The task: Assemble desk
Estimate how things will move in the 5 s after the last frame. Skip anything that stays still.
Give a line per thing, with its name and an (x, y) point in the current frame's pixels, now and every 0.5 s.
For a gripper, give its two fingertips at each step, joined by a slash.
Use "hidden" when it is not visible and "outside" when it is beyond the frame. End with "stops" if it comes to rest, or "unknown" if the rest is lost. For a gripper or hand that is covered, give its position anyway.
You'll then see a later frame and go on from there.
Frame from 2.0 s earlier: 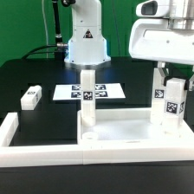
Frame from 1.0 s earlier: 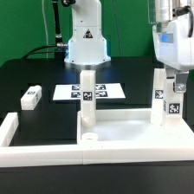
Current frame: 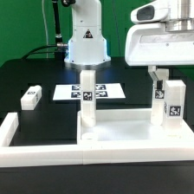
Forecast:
white desk leg: (174, 109) (174, 109) (173, 109) (170, 109) (169, 109) (169, 109) (171, 109) (176, 110) (175, 109) (174, 109) (179, 108)
white desk top: (131, 129) (131, 129) (131, 129) (130, 129) (130, 129) (130, 129) (130, 129) (131, 128) (131, 128) (131, 128) (131, 124)
white desk leg: (88, 98) (88, 98) (88, 98) (88, 98) (88, 98) (88, 98) (88, 98) (88, 98) (88, 97) (89, 97) (91, 90)
gripper: (164, 89)/outside (166, 91)/(192, 91) (169, 90)/(185, 92) (170, 90)/(177, 94) (167, 89)/(183, 95) (156, 88)/(189, 91) (162, 96)/outside (169, 97)/(186, 99) (168, 96)/(176, 99) (161, 104)/(161, 104) (169, 92)/(169, 92)

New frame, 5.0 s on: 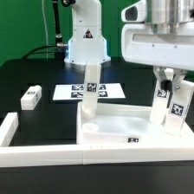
white desk leg: (179, 108) (172, 107) (173, 108) (171, 107) (167, 106) (174, 108) (173, 111) stops
white desk top: (131, 124) (129, 128) (129, 128) (129, 128) (126, 127) (131, 127) (131, 129) stops
white desk leg: (91, 90) (86, 98) (86, 98) (86, 98) (82, 98) (88, 96) (89, 98) stops
white desk leg: (161, 95) (156, 95) (156, 95) (156, 95) (152, 94) (159, 94) (159, 96) stops
gripper: (169, 92)/(169, 92) (153, 88)/(181, 92) (153, 89)/(184, 95) (161, 94)/(184, 100) (168, 95)/(178, 99) (184, 98)/(186, 103) (186, 100)/(186, 105) (183, 89)/outside (175, 90)/outside (162, 96)/outside (171, 97)/(185, 100)

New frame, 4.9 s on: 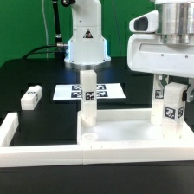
white desk leg: (174, 111) (175, 112) (174, 111) (174, 111) (174, 111) (174, 111) (175, 111) (174, 111) (170, 111) (165, 111) (165, 111)
white desk top: (131, 129) (131, 129) (131, 129) (131, 129) (131, 129) (131, 129) (131, 129) (131, 128) (127, 127) (123, 127) (123, 127)
gripper: (170, 97)/(185, 100) (178, 97)/(185, 103) (184, 98)/(184, 103) (181, 94)/(189, 104) (172, 90)/outside (164, 95)/outside (169, 96)/(184, 99) (169, 96)/(176, 102) (172, 95)/(172, 101) (171, 93)/(170, 105) (150, 73)/(150, 81)

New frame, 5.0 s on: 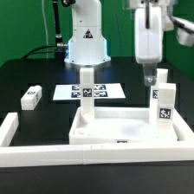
gripper: (150, 73)/(150, 81) (147, 74)/(146, 82) (122, 68)/(124, 73) (80, 65)/(96, 68) (51, 75)/(75, 77) (31, 88)/(59, 90) (2, 91)/(29, 93) (5, 92)/(30, 93) (17, 93)/(42, 93) (4, 99)/(26, 101) (5, 101)/(27, 103)

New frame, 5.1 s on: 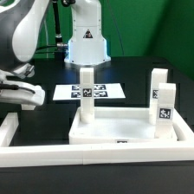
white desk leg: (31, 98) (31, 98) (31, 94) (30, 88) (31, 81) (36, 73) (35, 74) (53, 75) (67, 78) (75, 84) (81, 98)
gripper: (8, 100)/(30, 102) (14, 100)/(36, 102) (19, 100)/(30, 102) (19, 100)/(29, 102) (19, 71)/(30, 72) (20, 74)/(31, 75) (21, 57)/(36, 58) (42, 52)/(57, 53) (53, 47)/(69, 47) (69, 55)/(85, 55) (75, 69)/(91, 70)

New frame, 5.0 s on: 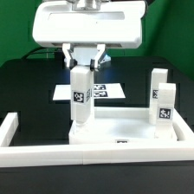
white desk leg: (165, 111) (164, 111) (162, 111) (161, 111) (161, 111) (161, 111) (161, 111) (162, 111) (162, 110) (168, 110) (172, 109)
white desk leg: (81, 98) (82, 104) (80, 106) (80, 107) (80, 107) (80, 107) (80, 107) (80, 107) (80, 107) (85, 109) (89, 112)
white desk top: (123, 127) (122, 127) (120, 127) (120, 127) (120, 127) (120, 127) (120, 127) (120, 127) (121, 127) (125, 127) (129, 128)
gripper: (75, 69)/(91, 70) (76, 77)/(91, 78) (74, 81)/(90, 82) (66, 80)/(98, 83) (67, 80)/(100, 82) (64, 78)/(97, 80) (62, 82)/(94, 84) (66, 85)/(92, 87) (74, 85)/(85, 87) (76, 86)/(78, 90) (90, 88)/(84, 91)

